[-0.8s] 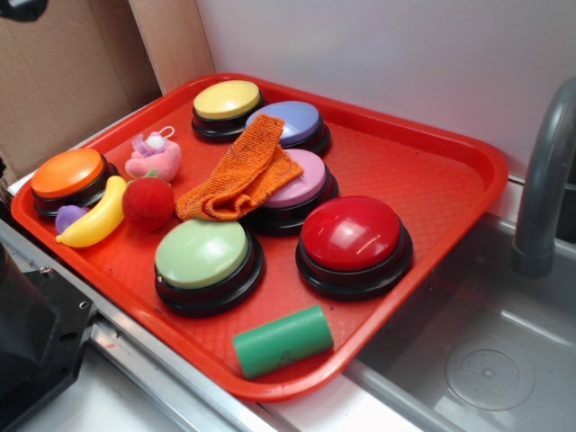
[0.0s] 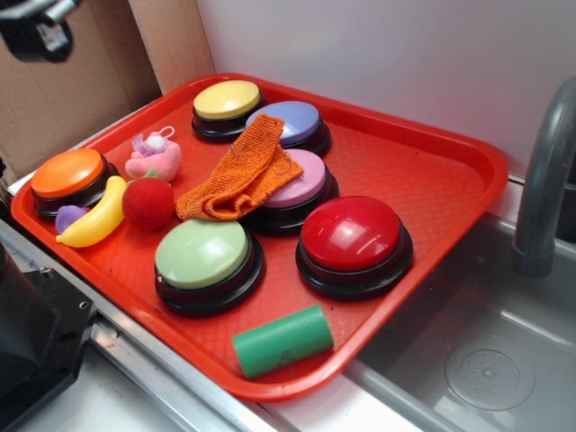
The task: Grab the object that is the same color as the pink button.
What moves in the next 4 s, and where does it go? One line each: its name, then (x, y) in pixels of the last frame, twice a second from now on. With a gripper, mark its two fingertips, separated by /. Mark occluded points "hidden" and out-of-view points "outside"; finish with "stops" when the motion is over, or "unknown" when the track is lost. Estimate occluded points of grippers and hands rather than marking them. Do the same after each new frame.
pink plush toy: (154, 158) (154, 158) (154, 158) (157, 158) (168, 155) (176, 155) (148, 116) (113, 58) (97, 3)
robot's right gripper: outside/(53, 59) (41, 104)/(113, 96) (87, 132)/(153, 121) (107, 147)/(169, 137) (129, 158)/(189, 152) (148, 163)/(205, 157) (147, 155)/(185, 151) (118, 67)/(157, 69) (117, 6)/(153, 5)

